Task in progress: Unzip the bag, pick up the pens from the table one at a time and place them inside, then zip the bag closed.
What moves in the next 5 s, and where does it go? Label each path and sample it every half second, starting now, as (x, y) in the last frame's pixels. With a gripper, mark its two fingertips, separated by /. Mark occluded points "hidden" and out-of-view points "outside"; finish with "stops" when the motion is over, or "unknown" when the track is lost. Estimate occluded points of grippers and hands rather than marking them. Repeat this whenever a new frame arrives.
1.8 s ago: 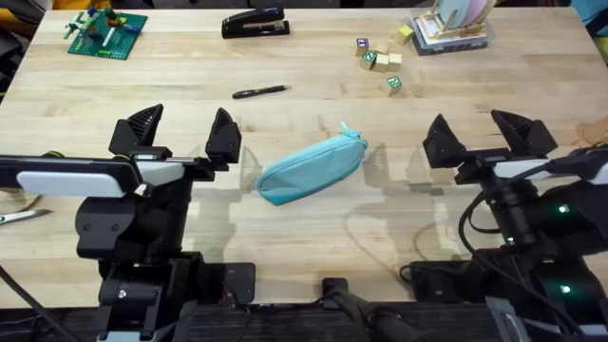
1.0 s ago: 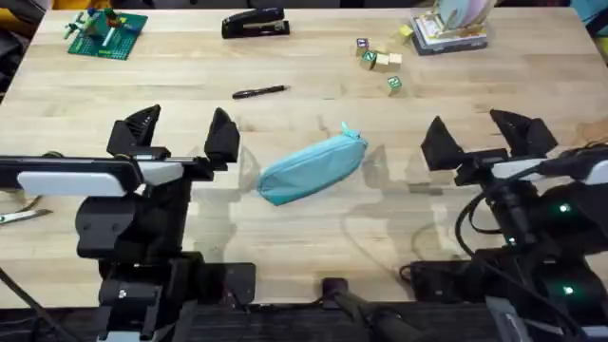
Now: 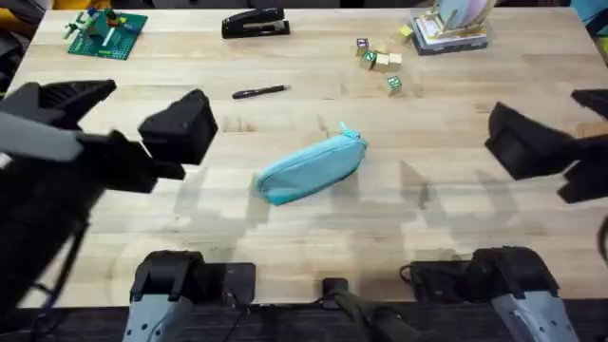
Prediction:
robot's left gripper: (115, 83)/(193, 87) (150, 94)/(217, 105) (205, 117)/(251, 144) (255, 139)/(284, 174) (266, 153)/(291, 181) (266, 160)/(294, 182) (270, 164)/(290, 179) (282, 169)/(282, 169) stops
robot's right gripper: (504, 102)/(581, 91) (511, 89)/(589, 79) (515, 83)/(594, 73) (515, 82)/(595, 72) (515, 82)/(595, 72) (515, 82)/(595, 72) (515, 83)/(595, 72) (516, 81)/(597, 69) (457, 88)/(512, 74) (394, 100)/(422, 97) (362, 105)/(386, 108)

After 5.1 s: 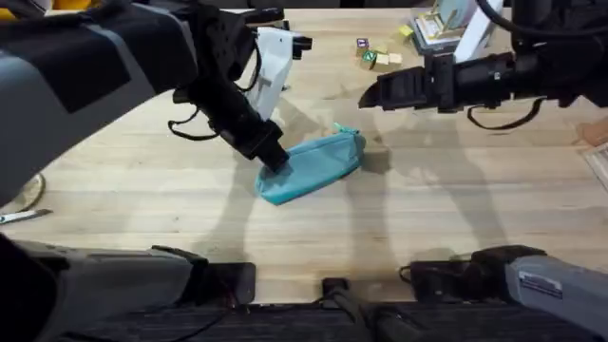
teal zippered pencil bag: (310, 166) (310, 166) (310, 166) (310, 166) (313, 164) (316, 160) (320, 155) (305, 159) (296, 162) (297, 162) (307, 162)
robot's left gripper: (282, 168)/(282, 168) (282, 168)/(282, 168) (282, 168)/(282, 168) (282, 167)/(282, 168) (284, 166)/(284, 166) (285, 165)/(285, 165) (285, 166)/(285, 166) (274, 169)/(274, 169) (270, 170)/(270, 170) (271, 167)/(271, 167) (278, 165)/(278, 165)
robot's right gripper: (361, 101)/(385, 105) (337, 115)/(363, 115) (339, 129)/(356, 130) (346, 129)/(352, 129) (351, 126)/(353, 126) (357, 114)/(358, 114) (358, 107)/(358, 107) (317, 117)/(318, 117) (284, 131)/(284, 131) (275, 137)/(292, 125) (306, 121)/(338, 118)

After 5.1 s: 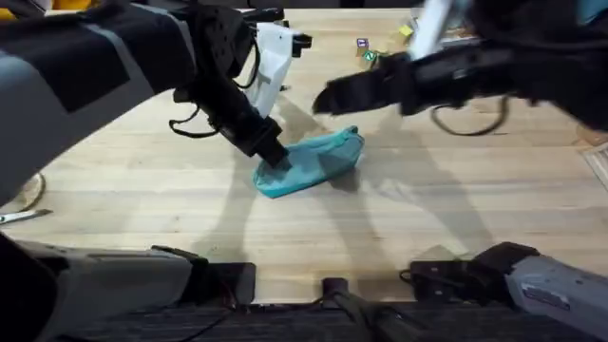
robot's right gripper: (315, 105)/(346, 103) (367, 58)/(395, 61) (374, 71)/(405, 82) (391, 94)/(429, 98) (384, 116)/(432, 128) (346, 137)/(396, 151) (340, 141)/(390, 155) (329, 136)/(378, 150) (329, 131)/(377, 144) (326, 127)/(367, 140) (330, 131)/(362, 142)

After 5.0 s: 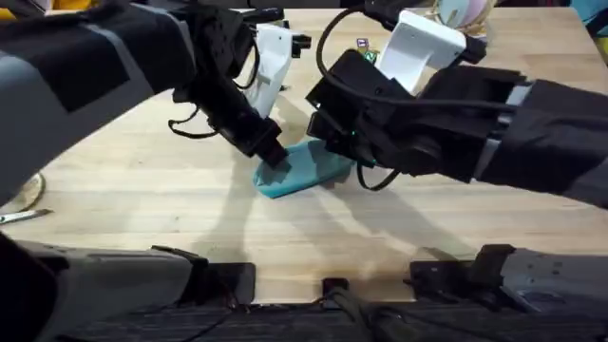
robot's left gripper: (280, 165)/(280, 165) (280, 165)/(280, 165) (280, 165)/(281, 165) (280, 165)/(281, 165) (281, 165)/(281, 165) (280, 166)/(280, 166) (279, 166)/(279, 166) (275, 165)/(276, 165) (276, 164)/(276, 164) (276, 163)/(276, 163) (283, 149)/(283, 149)
robot's right gripper: (330, 131)/(362, 142) (337, 134)/(355, 141) (342, 135)/(360, 142) (346, 142)/(352, 144) (348, 142)/(349, 143) (353, 135)/(353, 135) (327, 137)/(327, 137) (283, 151)/(283, 151) (243, 169)/(244, 169) (255, 172)/(266, 163) (309, 147)/(354, 119)

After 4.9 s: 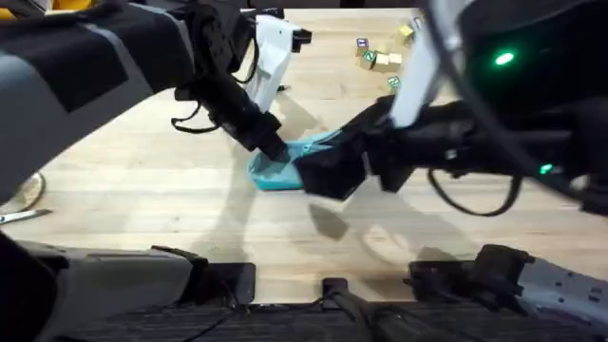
robot's left gripper: (280, 155)/(280, 155) (275, 132)/(302, 154) (271, 126)/(295, 158) (251, 127)/(273, 176) (234, 131)/(260, 186) (209, 123)/(244, 176) stops
robot's right gripper: (298, 156)/(343, 126) (325, 127)/(372, 102) (337, 117)/(383, 94) (343, 146)/(384, 113) (352, 126)/(353, 124) (352, 131)/(352, 131) (336, 149)/(336, 149) (326, 145)/(326, 144) (322, 140)/(323, 140) (323, 149)/(323, 149) (324, 156)/(324, 156)

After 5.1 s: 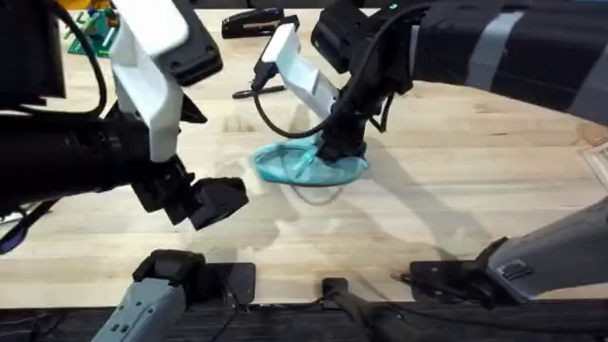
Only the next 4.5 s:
robot's left gripper: (210, 122)/(245, 176) (210, 122)/(245, 176) (210, 122)/(245, 176) (210, 122)/(245, 176) (211, 121)/(245, 176) (166, 113)/(211, 160) (143, 109)/(196, 151) (150, 117)/(200, 158) (155, 123)/(202, 167) (155, 124)/(201, 169)
robot's right gripper: (323, 155)/(323, 155) (315, 176)/(325, 140) (315, 176)/(324, 139) (316, 153)/(328, 102) (304, 90)/(333, 50) (295, 86)/(323, 55) (277, 75)/(302, 45) (268, 83)/(289, 55) (267, 97)/(285, 73) (279, 96)/(287, 83)

